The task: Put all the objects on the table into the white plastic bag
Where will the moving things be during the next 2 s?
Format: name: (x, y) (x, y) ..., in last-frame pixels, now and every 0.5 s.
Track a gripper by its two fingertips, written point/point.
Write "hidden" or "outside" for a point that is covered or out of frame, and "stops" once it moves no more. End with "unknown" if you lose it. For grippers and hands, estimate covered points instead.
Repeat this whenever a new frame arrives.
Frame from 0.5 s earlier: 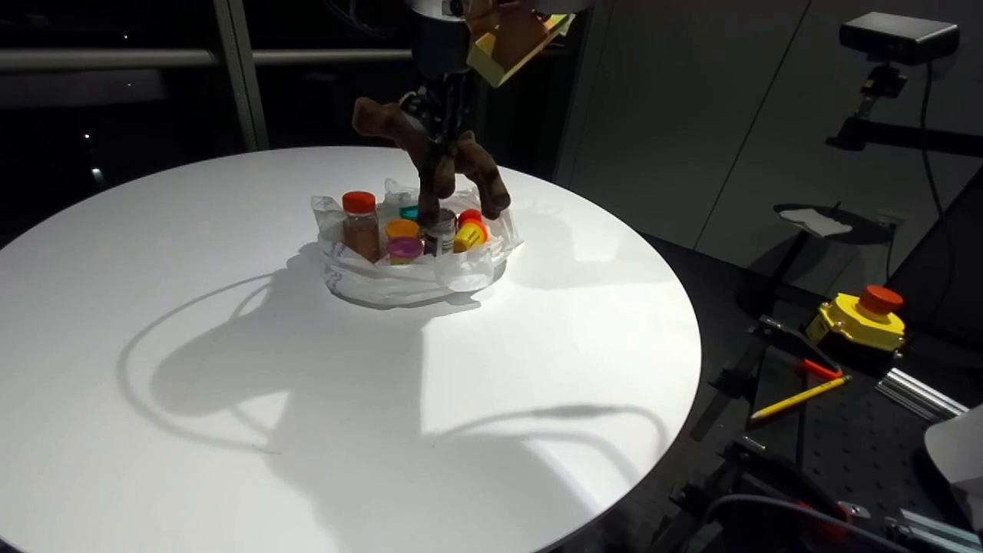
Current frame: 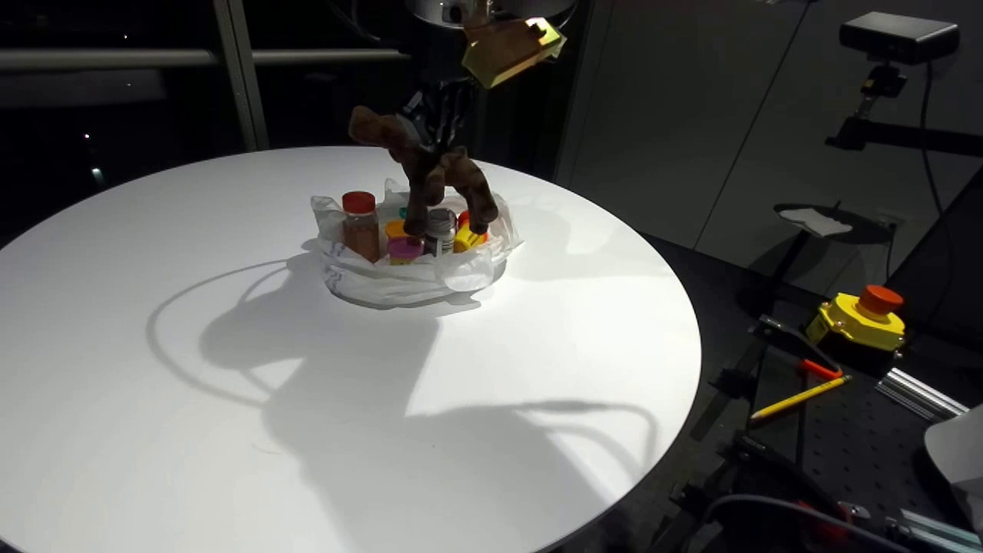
brown plush moose: (425, 169) (423, 183) (421, 194) stops
gripper: (437, 158)/(433, 161) (440, 172)/(429, 179) (446, 150)/(411, 171) (456, 132)/(405, 151) (504, 112)/(428, 123)

